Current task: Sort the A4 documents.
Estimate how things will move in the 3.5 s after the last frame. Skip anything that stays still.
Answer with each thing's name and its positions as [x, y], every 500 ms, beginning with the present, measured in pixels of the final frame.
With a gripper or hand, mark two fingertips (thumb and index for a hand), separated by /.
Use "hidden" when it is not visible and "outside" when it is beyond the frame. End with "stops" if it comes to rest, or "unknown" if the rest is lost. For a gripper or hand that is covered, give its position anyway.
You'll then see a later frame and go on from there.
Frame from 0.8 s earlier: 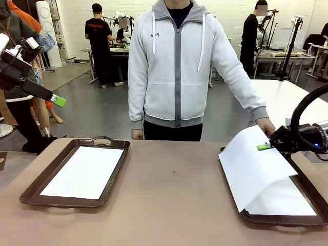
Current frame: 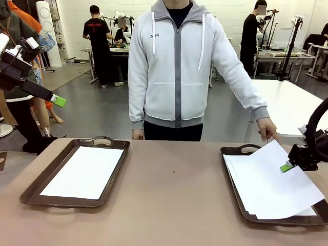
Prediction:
hand on the right: [264, 141]/[280, 145] [263, 140]/[279, 144] [262, 138]/[279, 145] [260, 138]/[276, 145] [259, 140]/[275, 147] [260, 140]/[276, 147] [238, 138]/[250, 142] [211, 136]/[217, 137]
robot's right gripper: [282, 171]/[282, 171] [282, 170]/[282, 170] [275, 174]/[275, 173] [276, 175]/[276, 175] [279, 178]/[273, 173] [288, 180]/[275, 168] [292, 178]/[277, 165] [294, 176]/[279, 163]

